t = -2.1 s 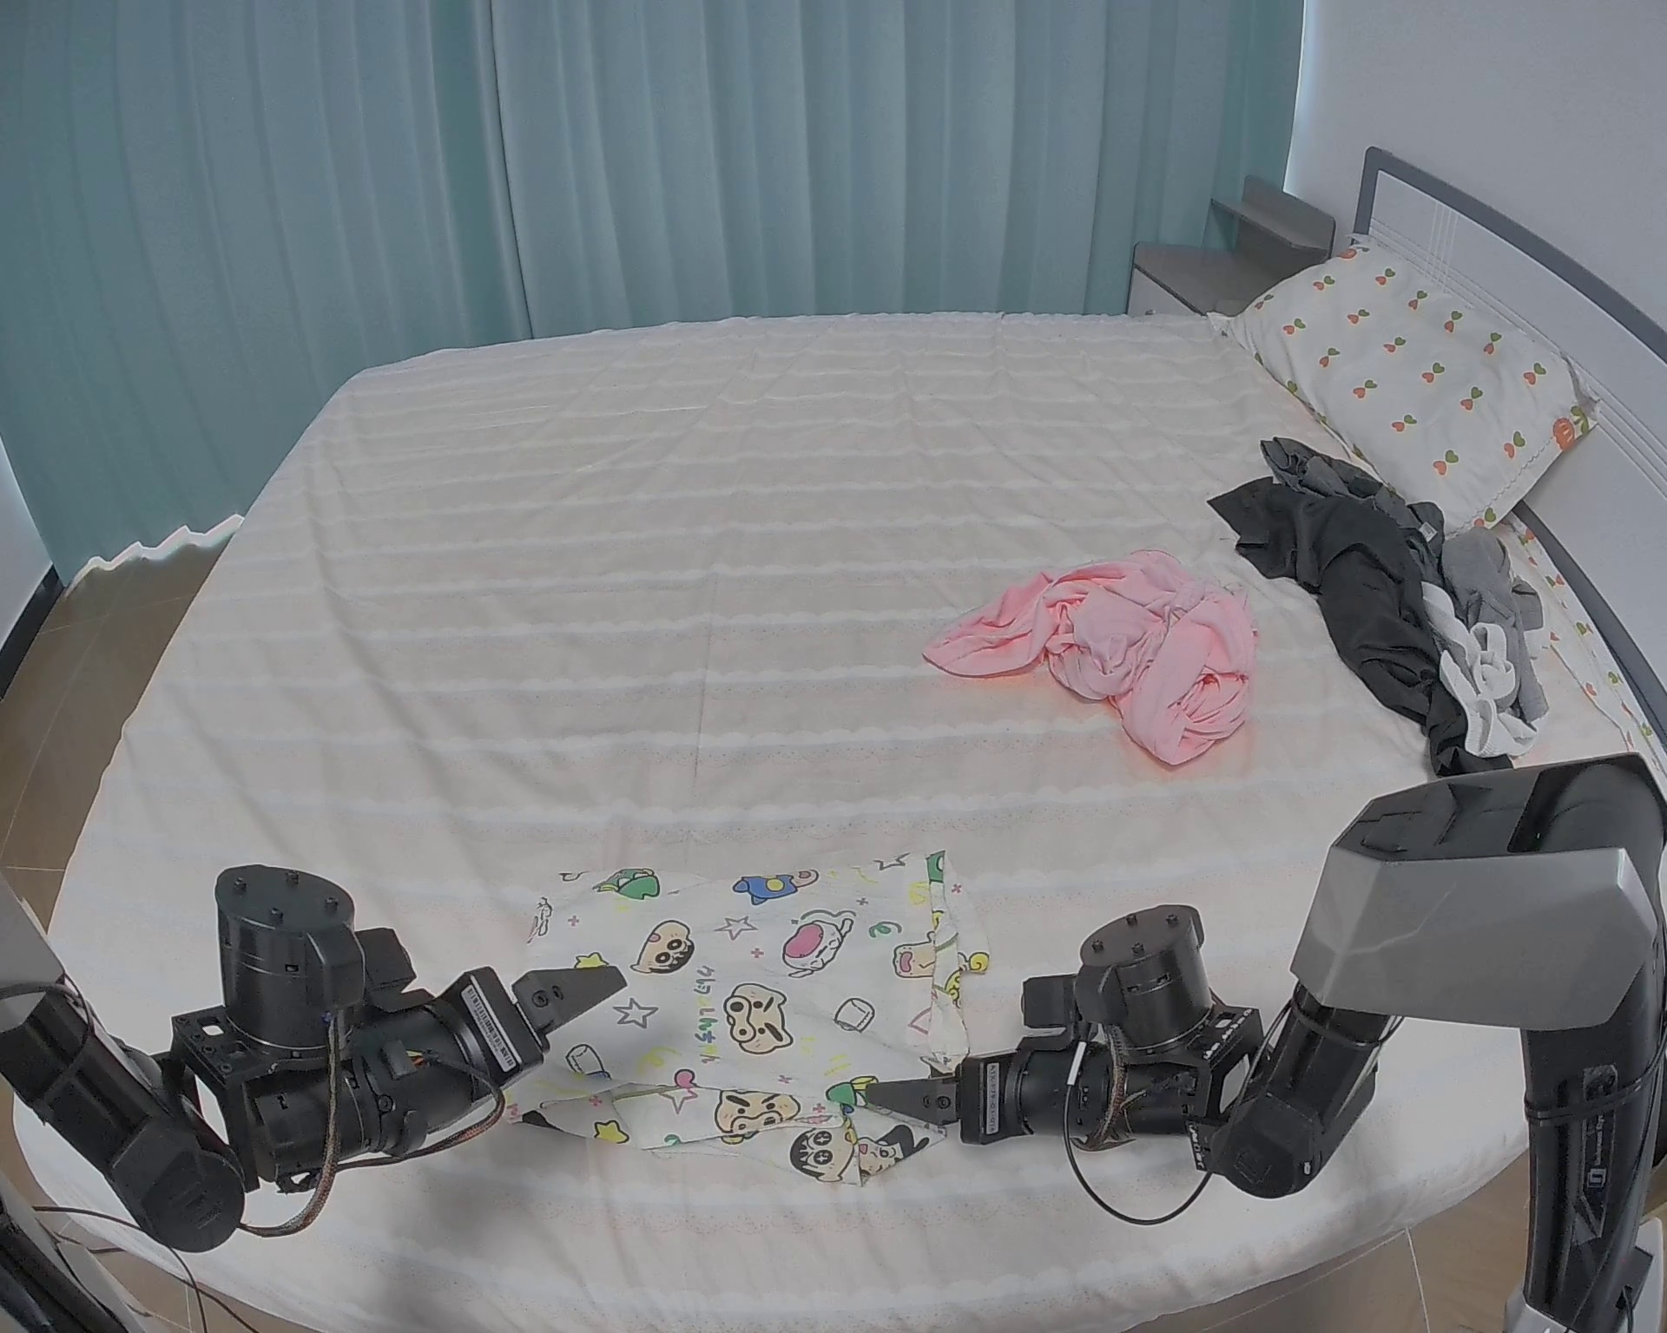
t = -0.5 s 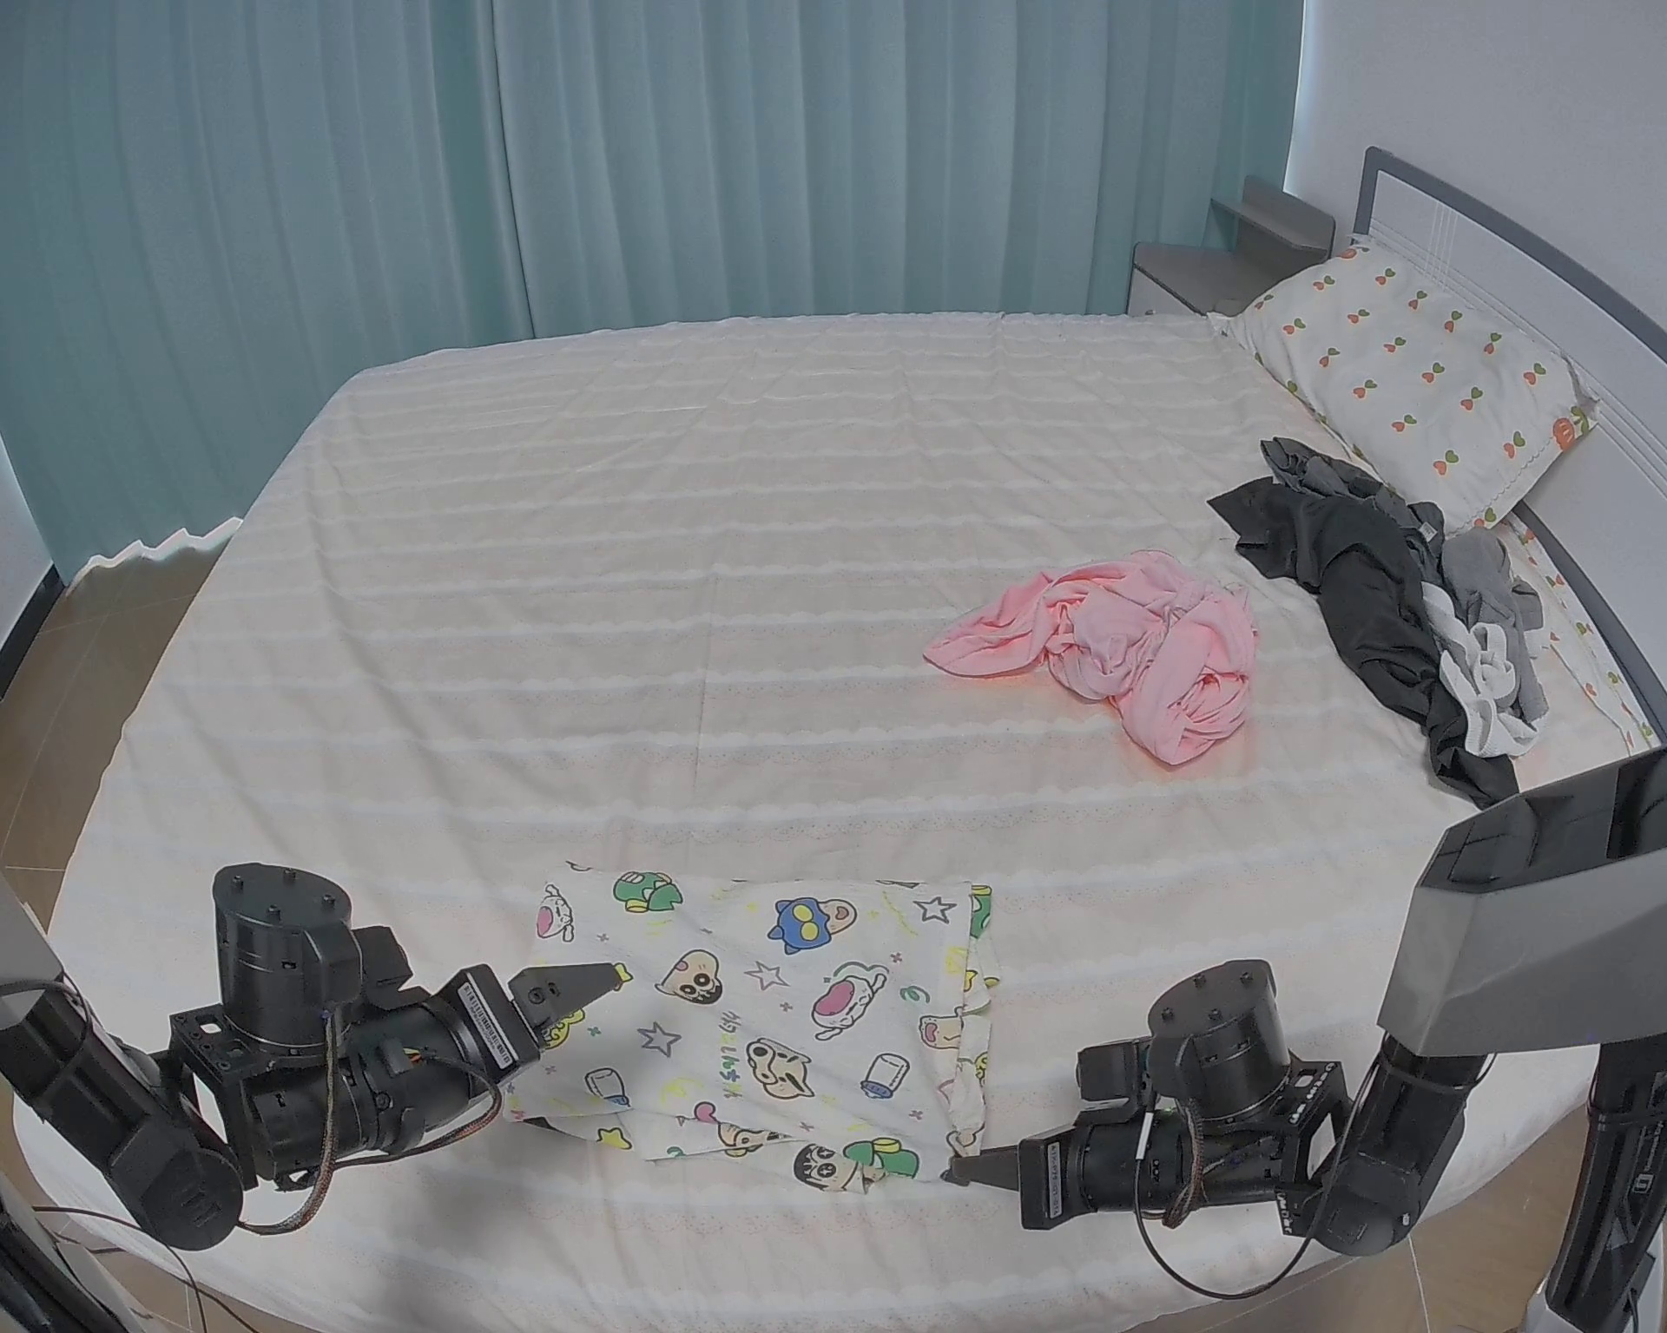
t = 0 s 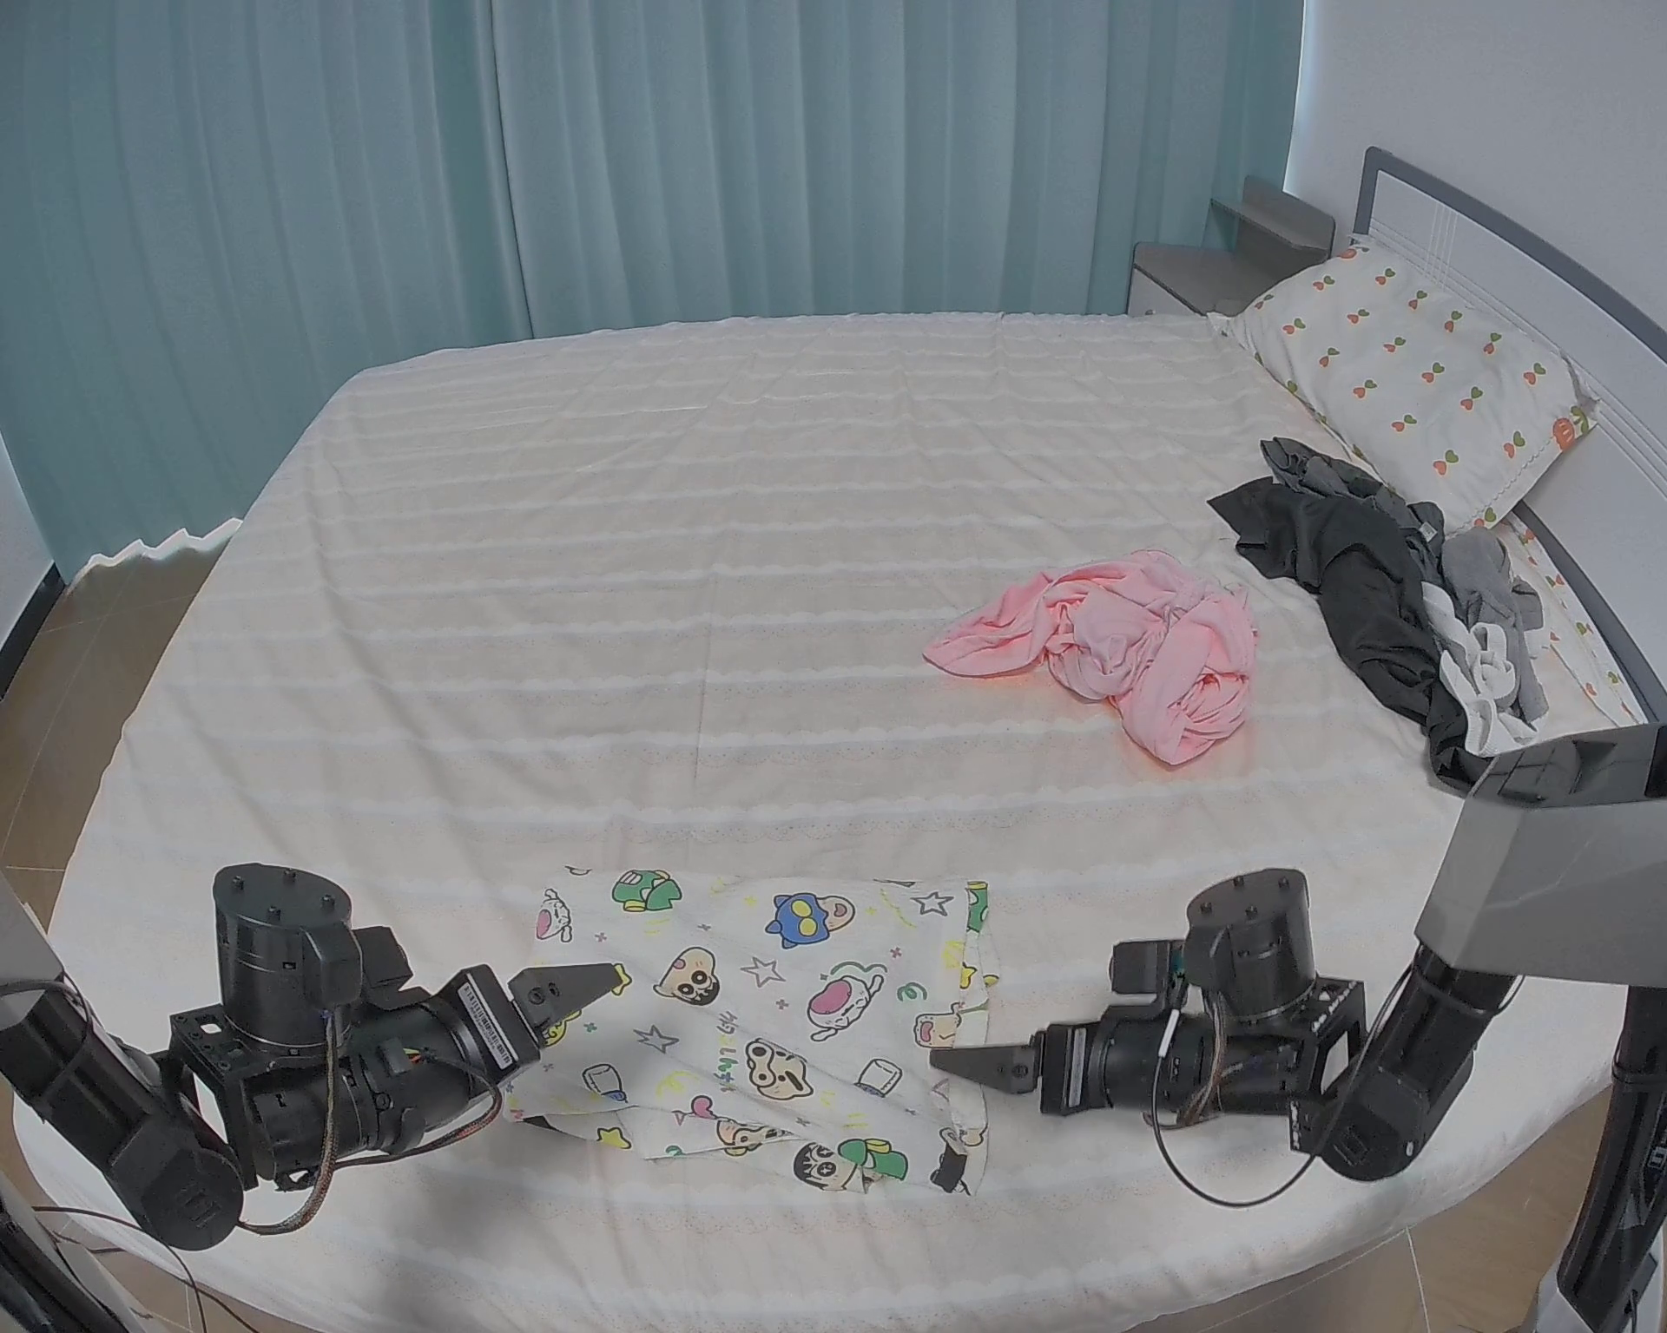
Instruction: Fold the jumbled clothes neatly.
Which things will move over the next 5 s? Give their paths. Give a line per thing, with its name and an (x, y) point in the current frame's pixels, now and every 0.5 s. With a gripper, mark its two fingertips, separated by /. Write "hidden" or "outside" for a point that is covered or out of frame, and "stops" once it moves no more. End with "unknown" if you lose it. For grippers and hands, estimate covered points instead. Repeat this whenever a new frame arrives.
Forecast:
white cartoon-print garment: (758, 1023) (758, 1023) (759, 1021) (760, 1019) (760, 1029) (758, 1058) (756, 1087) (753, 1103) stops
robot's left gripper: (519, 1045)/(612, 977) (521, 1048)/(614, 980) (523, 1052)/(615, 984) (522, 1050)/(615, 982) (521, 1050)/(614, 982) (524, 1036)/(611, 960) (526, 1034)/(611, 958) (505, 1035)/(605, 987) (479, 1067)/(579, 1052) (546, 1077)/(639, 1055) (584, 1091)/(678, 1066)
robot's right gripper: (936, 1055)/(1033, 1045) (889, 890)/(990, 902) (874, 906)/(967, 914) (933, 888)/(937, 888) (961, 880)/(966, 880) (934, 883)/(1032, 897) (968, 982)/(1070, 985) (954, 1077)/(1056, 1069) (906, 1095)/(1010, 1087) (861, 1102)/(965, 1092) (859, 1083)/(887, 1082)

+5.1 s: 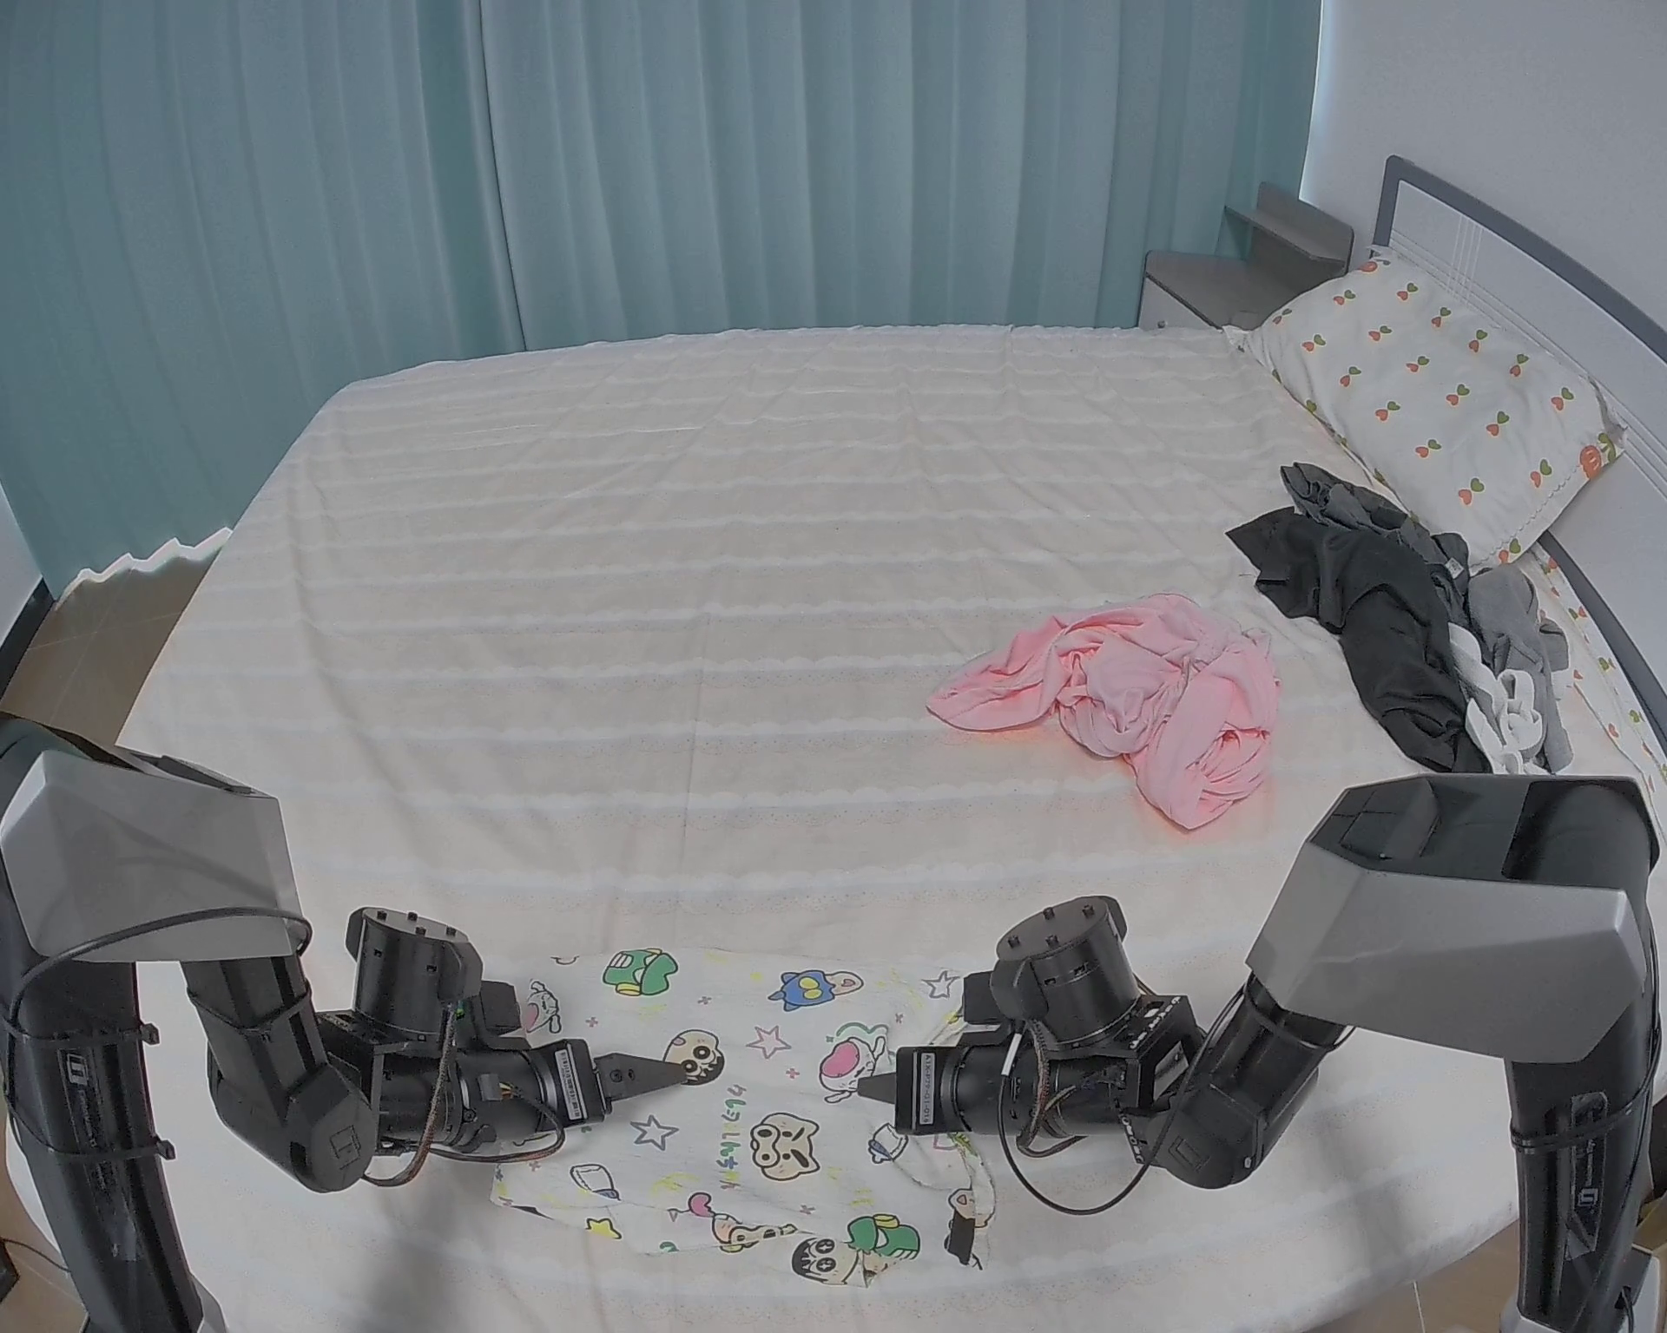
white cartoon-print garment: (745, 1104) (745, 1104) (745, 1104) (747, 1107) (753, 1096) (768, 1082) (788, 1078) (804, 1091) (808, 1105) (813, 1119) (815, 1128)
robot's left gripper: (585, 1098)/(680, 1073) (579, 1087)/(674, 1051) (576, 1080)/(672, 1049) (611, 1066)/(620, 1063) (614, 1039)/(624, 1036) (636, 1014)/(646, 1011) (672, 1021)/(682, 1017) (698, 1026)/(709, 1022) (705, 1035)/(716, 1032) (688, 1063)/(699, 1060) (659, 1097)/(671, 1095)
robot's right gripper: (865, 1083)/(873, 1083) (858, 1084)/(865, 1084) (858, 1086)/(865, 1087) (859, 1090)/(866, 1090) (874, 1079)/(882, 1080) (883, 1062)/(890, 1062) (903, 1063)/(911, 1063) (937, 1057)/(944, 1057) (951, 1051)/(958, 1051) (962, 1082)/(969, 1082) (958, 1102)/(965, 1102)

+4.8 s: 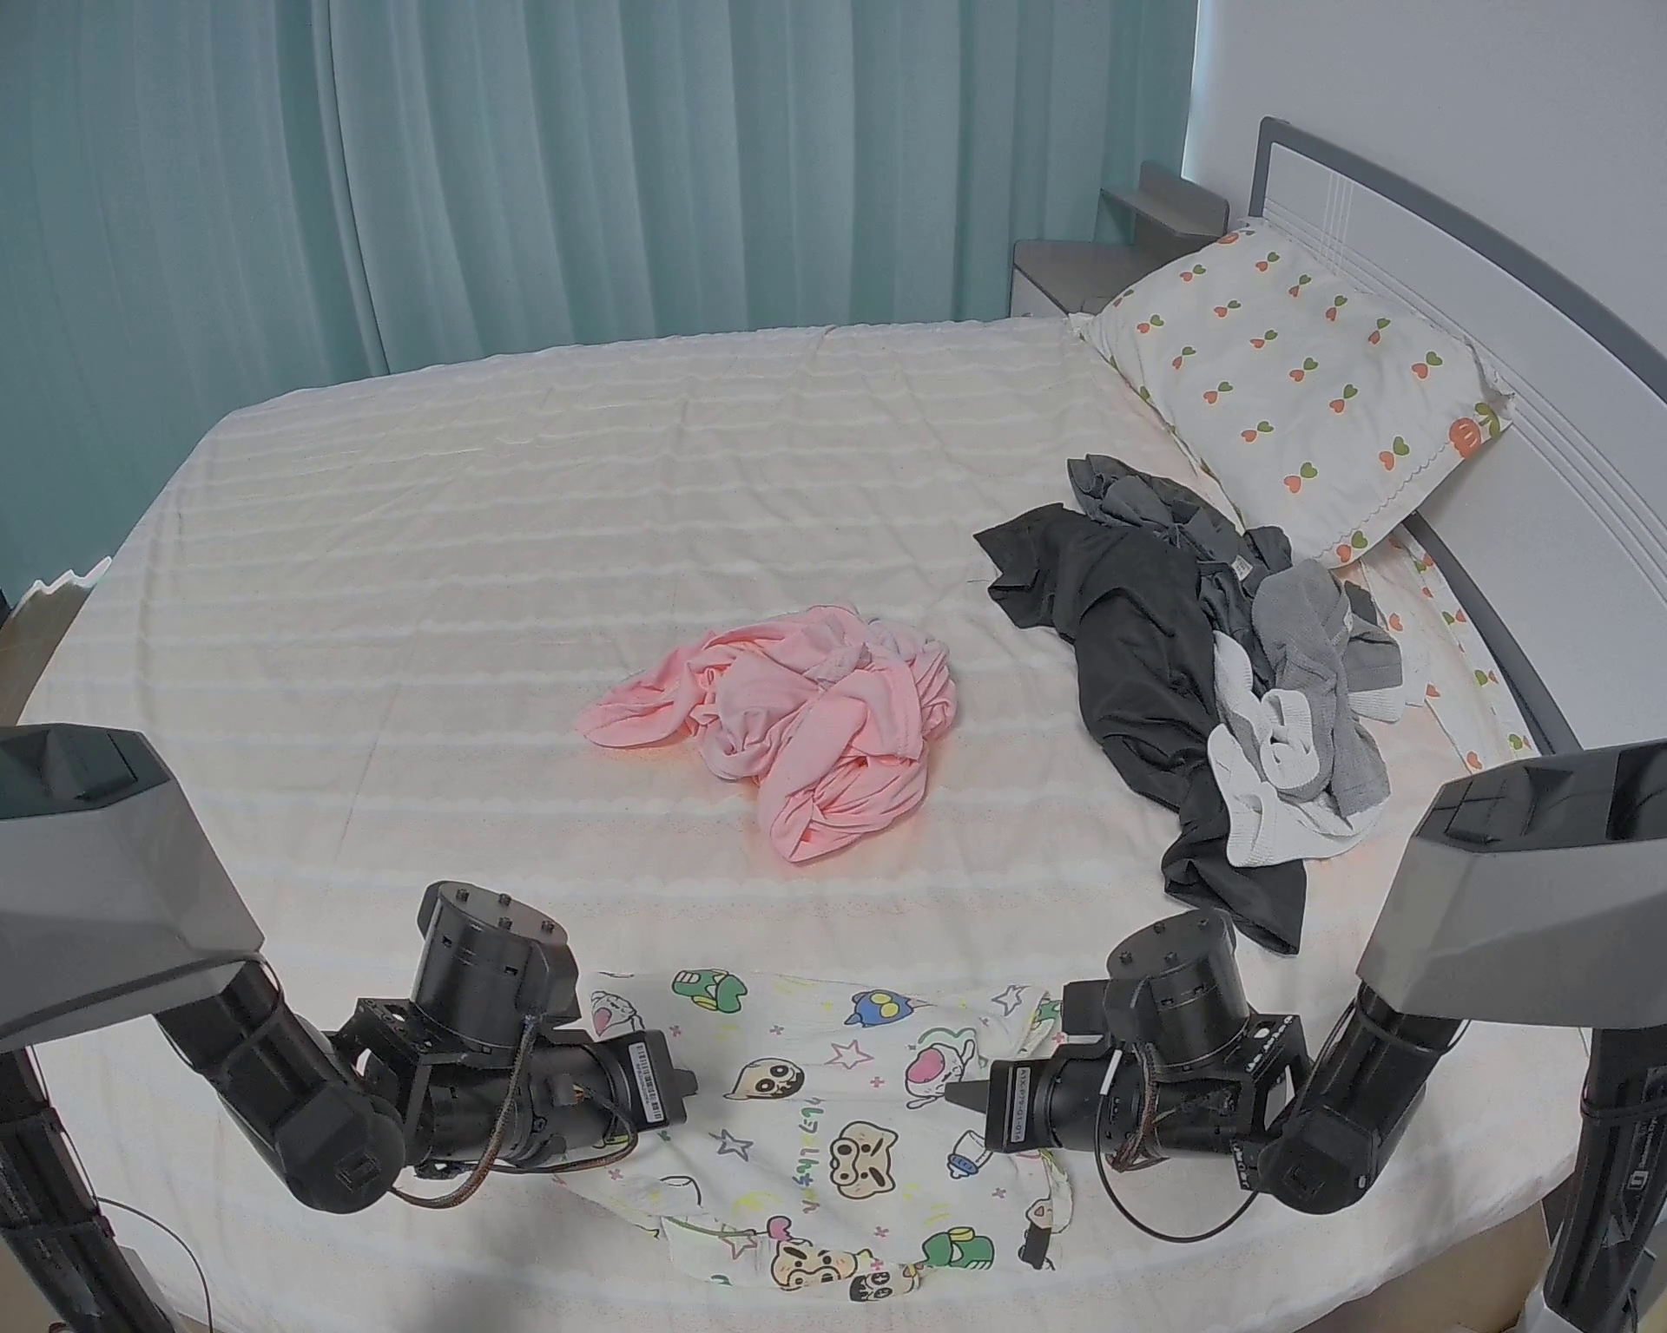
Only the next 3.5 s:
robot's left gripper: (674, 1081)/(685, 1078) (599, 1133)/(710, 1110) (548, 1197)/(672, 1185) (537, 1145)/(655, 1128) (342, 990)/(464, 975) (75, 974)/(179, 968) outside/(56, 1070) (78, 1113)/(194, 1171)
robot's right gripper: (955, 1087)/(962, 1086) (923, 1122)/(1007, 1116) (957, 1183)/(1067, 1154) (1001, 1146)/(1116, 1114) (1230, 970)/(1354, 942) (1547, 895)/(1634, 889) (1603, 1065)/outside (1557, 1135)/(1644, 1059)

